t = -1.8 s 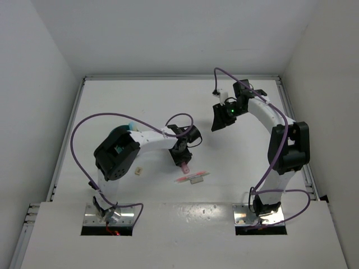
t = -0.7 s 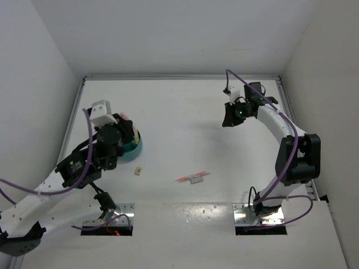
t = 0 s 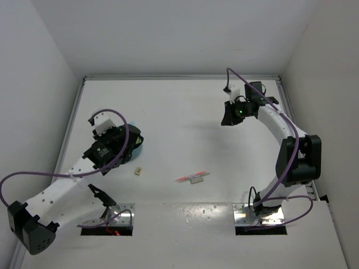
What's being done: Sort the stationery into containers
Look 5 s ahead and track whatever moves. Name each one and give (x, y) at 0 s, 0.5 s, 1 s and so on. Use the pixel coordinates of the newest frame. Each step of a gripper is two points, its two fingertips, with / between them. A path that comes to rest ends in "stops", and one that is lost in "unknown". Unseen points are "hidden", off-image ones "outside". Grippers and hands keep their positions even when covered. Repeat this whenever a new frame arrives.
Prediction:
robot's left gripper: (105, 134)/(109, 131) (104, 139)/(108, 136) (107, 140)/(111, 137) (106, 144)/(112, 139) (106, 130)/(108, 129) (133, 131)/(145, 131) (151, 146)/(155, 147) (146, 166)/(159, 169) (143, 158)/(157, 162) (138, 162)/(151, 166) (140, 162)/(147, 164)
robot's right gripper: (222, 124)/(222, 124) (222, 124)/(222, 124) (223, 123)/(223, 123) (222, 123)/(222, 123) (219, 125)/(224, 123) (218, 132)/(220, 130) (217, 134)/(221, 128) stops

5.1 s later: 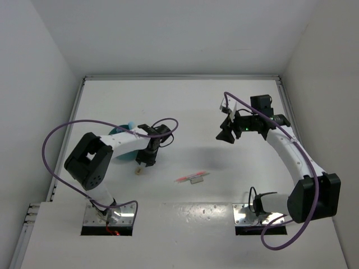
robot's left gripper: (141, 163)/(146, 165) (144, 165)/(150, 166) (136, 175)/(144, 173) (134, 170)/(144, 168) (132, 171)/(142, 169) (136, 167)/(142, 165) (136, 168)/(144, 166) (139, 169)/(147, 168) (144, 169)/(147, 169) (154, 157)/(158, 156) (127, 146)/(131, 144)

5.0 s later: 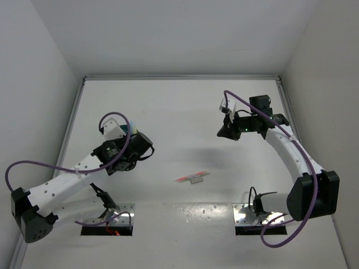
pink pen: (191, 177) (191, 177) (191, 177) (191, 177) (191, 177) (191, 177) (191, 177) (191, 176) (190, 174) (188, 171) (186, 170)
pale green pen: (194, 178) (194, 178) (194, 178) (194, 178) (194, 178) (194, 178) (194, 178) (194, 178) (193, 176) (190, 173) (188, 173)
robot's left gripper: (127, 146)/(131, 144) (124, 144)/(127, 142) (123, 145)/(126, 143) (122, 146)/(125, 144) (119, 148)/(127, 143) (159, 151)/(169, 152) (163, 162)/(171, 164) (150, 157)/(160, 158) (147, 157)/(157, 158) (146, 158)/(156, 158) (139, 155)/(150, 155)
robot's right gripper: (217, 134)/(217, 134) (217, 134)/(217, 134) (218, 134)/(218, 134) (218, 134)/(218, 134) (218, 134)/(218, 134) (218, 145)/(218, 143) (211, 178)/(210, 176) (207, 185)/(205, 182) (205, 183)/(203, 177) (202, 179)/(199, 171) (198, 180)/(197, 177)

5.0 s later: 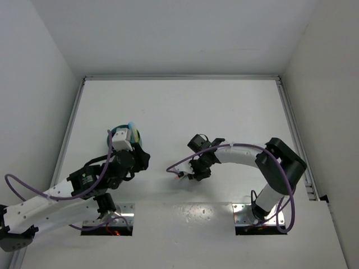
robot's left gripper: (139, 155)/(149, 154) (123, 144)/(133, 141) (108, 148)/(119, 145) (99, 148)/(109, 144) (86, 152)/(94, 146) (84, 153)/(91, 147) (83, 153)/(91, 147) (85, 152)/(89, 148) (101, 145)/(103, 145) (132, 144)/(148, 146) (117, 146)/(136, 146)
robot's right gripper: (198, 180)/(197, 177) (185, 166)/(185, 165) (148, 152)/(148, 150) (139, 149)/(138, 148) (131, 146)/(131, 144) (130, 144)/(130, 142) (131, 148)/(130, 144) (130, 145)/(129, 145) (149, 145)/(149, 129) (189, 161)/(187, 152) (178, 169)/(177, 167)

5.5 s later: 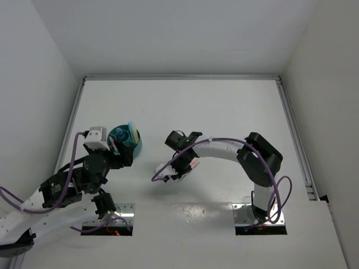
pink pen: (186, 170) (186, 170) (186, 170) (186, 170) hidden hidden (118, 94) (114, 107) (113, 112) (115, 116) (115, 123)
robot's left gripper: (115, 146)/(134, 146) (113, 146)/(131, 146) (112, 146)/(130, 146) (111, 146)/(129, 146) (107, 146)/(125, 145) (98, 147)/(113, 145) stops
robot's right gripper: (178, 177)/(177, 176) (178, 175)/(176, 172) (180, 176)/(178, 173) (182, 175)/(179, 173) (178, 172)/(178, 172) (129, 116)/(129, 116) (114, 89)/(114, 89) (112, 101)/(112, 101) (111, 106)/(111, 106) (111, 109)/(111, 109) (113, 116)/(114, 113)

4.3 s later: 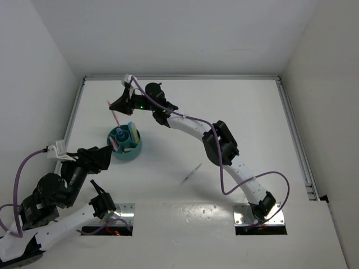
pink pen: (114, 114) (116, 119) (114, 129) (113, 133) stops
robot's right gripper: (111, 107)/(111, 107) (113, 113)/(113, 113) (111, 120)/(113, 114) (131, 109)/(131, 109) (199, 166)/(195, 162) (195, 171)/(190, 167) (191, 174)/(186, 171) (191, 179)/(187, 177) (190, 178)/(190, 178) (147, 122)/(147, 122) (127, 100)/(127, 100)

